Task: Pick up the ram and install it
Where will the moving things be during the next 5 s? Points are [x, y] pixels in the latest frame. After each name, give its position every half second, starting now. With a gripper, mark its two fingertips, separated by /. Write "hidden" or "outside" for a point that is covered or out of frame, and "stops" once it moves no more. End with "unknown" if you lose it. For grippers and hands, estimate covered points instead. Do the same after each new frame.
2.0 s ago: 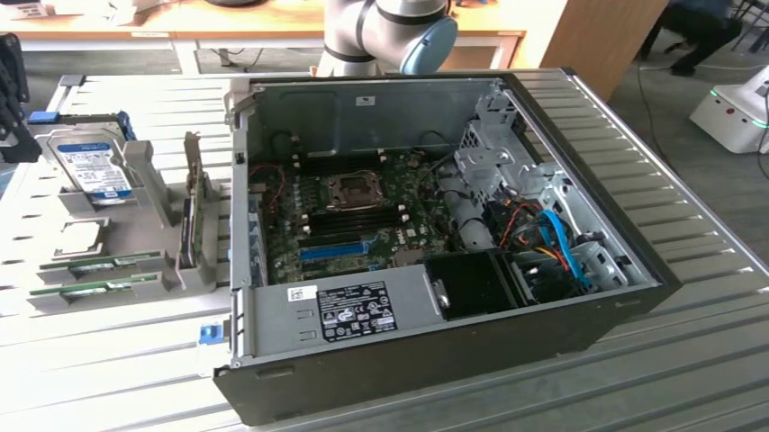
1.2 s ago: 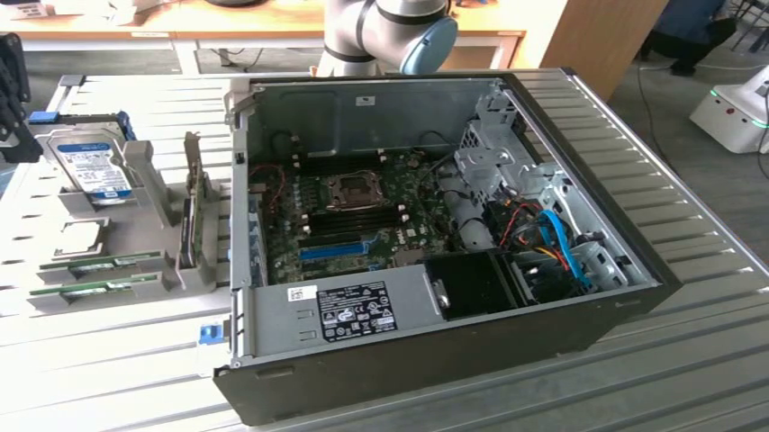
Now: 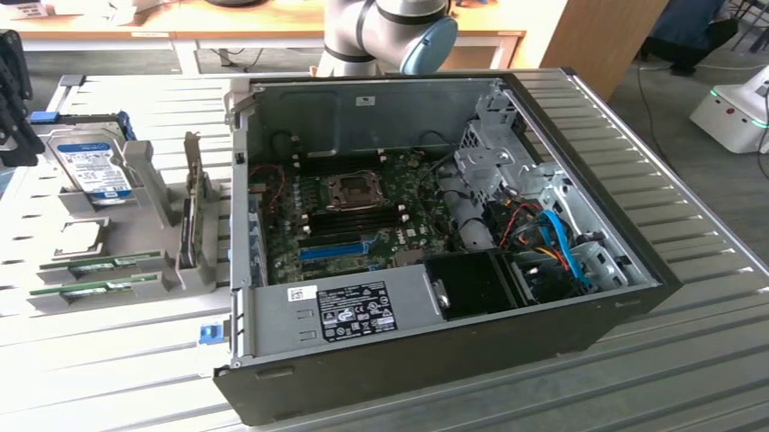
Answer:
black two-finger robot gripper: [23, 164]/[37, 148] [25, 168]/[39, 151] [30, 175]/[44, 158] [36, 181]/[48, 164] [41, 188]/[53, 170] [46, 194]/[58, 177] [51, 201]/[63, 184] [58, 211]/[70, 193] [65, 220]/[77, 203] [72, 229]/[84, 211] [75, 233]/[87, 215]

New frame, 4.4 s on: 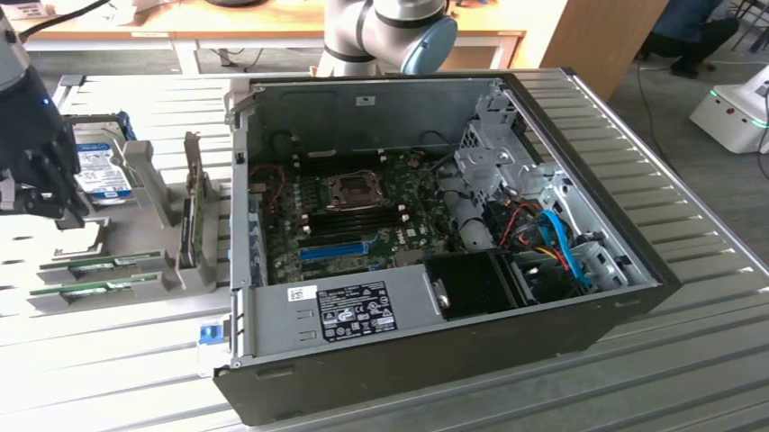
black two-finger robot gripper: [71, 228]/[83, 210] [74, 232]/[86, 214] [78, 237]/[90, 219] [82, 241]/[93, 223] [85, 246]/[96, 228] [88, 250]/[97, 232] [88, 250]/[97, 232] [87, 252]/[97, 234] [87, 256]/[96, 238] stops

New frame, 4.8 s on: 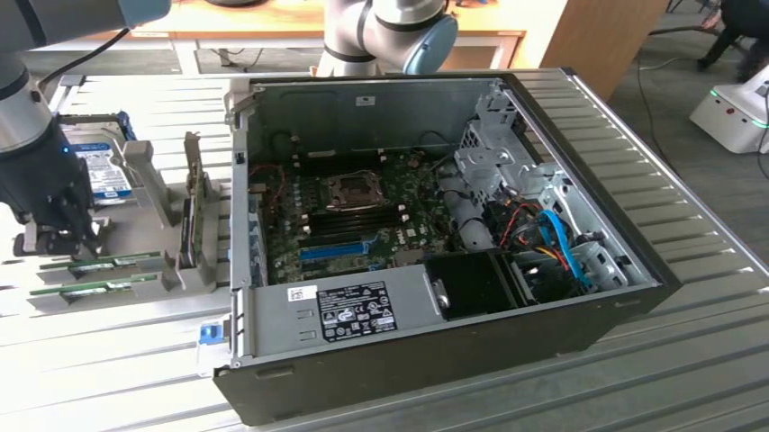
black two-finger robot gripper: [85, 260]/[96, 242] [85, 262]/[95, 244] [84, 264]/[95, 246] [83, 265]/[94, 248] [83, 267]/[93, 251] [82, 269]/[93, 253] [82, 270]/[93, 254] [83, 272]/[95, 256] [87, 275]/[98, 259] [90, 277]/[101, 261] [94, 277]/[104, 261]

